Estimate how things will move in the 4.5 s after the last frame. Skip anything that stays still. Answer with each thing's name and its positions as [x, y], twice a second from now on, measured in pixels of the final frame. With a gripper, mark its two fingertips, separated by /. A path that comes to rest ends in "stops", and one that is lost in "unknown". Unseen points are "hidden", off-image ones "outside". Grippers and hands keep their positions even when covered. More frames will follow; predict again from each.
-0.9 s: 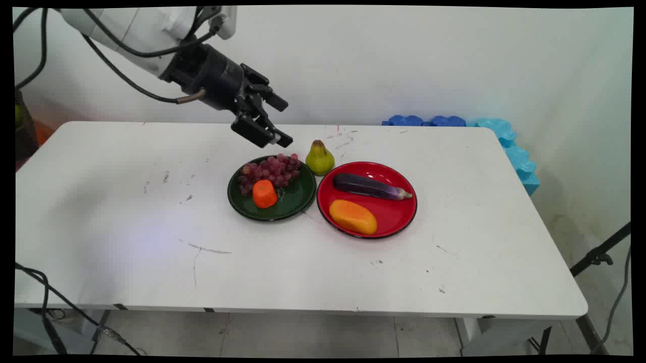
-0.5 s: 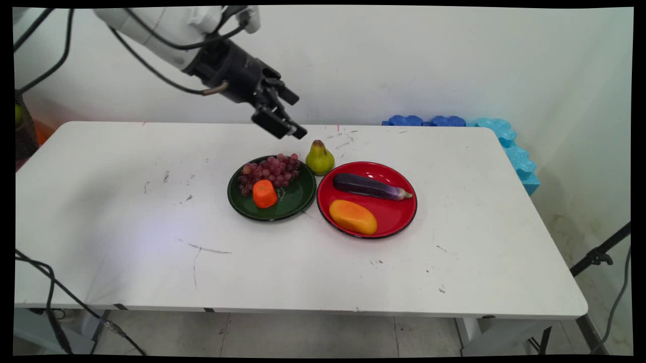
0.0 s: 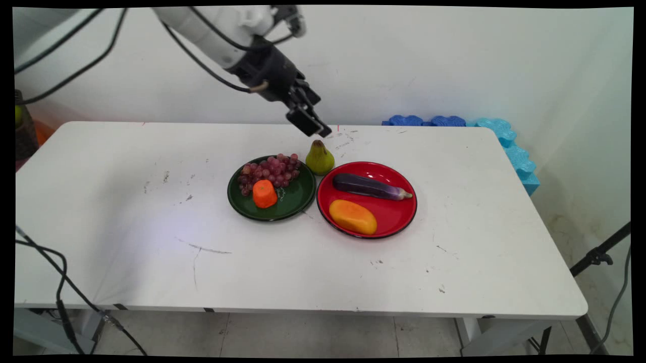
purple eggplant: [370, 187] [370, 187] [370, 187] [370, 186] [370, 186] [374, 173] [376, 159] [362, 157] [318, 197] [306, 233]
black robot gripper: [327, 133]/[318, 101] [342, 158]/[334, 126] [358, 179]/[355, 152] [364, 193]/[364, 170] [367, 191]/[368, 177] [371, 178]/[372, 166] [374, 163]/[376, 152] [363, 163]/[362, 151] [314, 205]/[318, 192] [303, 239]/[307, 226]

